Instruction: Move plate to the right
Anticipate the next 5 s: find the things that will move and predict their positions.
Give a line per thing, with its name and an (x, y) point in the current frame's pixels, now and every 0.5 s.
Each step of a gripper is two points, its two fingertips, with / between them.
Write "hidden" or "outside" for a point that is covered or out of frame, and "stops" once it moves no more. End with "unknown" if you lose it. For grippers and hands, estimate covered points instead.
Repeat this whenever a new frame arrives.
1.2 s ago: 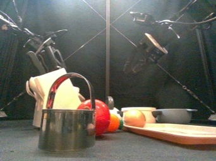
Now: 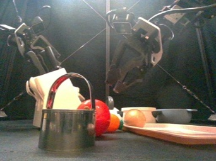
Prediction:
pink rectangular tray: (178, 132) (178, 132) (178, 132) (178, 132) (178, 132) (178, 132) (178, 132) (180, 132) (185, 132) (198, 132) (207, 132)
tan egg: (135, 119) (135, 119) (135, 119) (135, 119) (135, 119) (135, 119) (135, 119) (139, 119) (142, 119) (156, 119) (169, 119)
left gripper: (60, 64)/(52, 71) (58, 63)/(47, 72) (56, 62)/(44, 73) (56, 63)/(44, 73) (55, 63)/(43, 74) stops
right gripper: (107, 84)/(115, 91) (91, 59)/(106, 78) (104, 64)/(121, 82) (136, 89)/(154, 98) (169, 113)/(187, 115) (181, 124)/(197, 122) (189, 131)/(202, 127) (193, 131)/(197, 129) (196, 131)/(198, 129) (210, 131)/(212, 129) outside

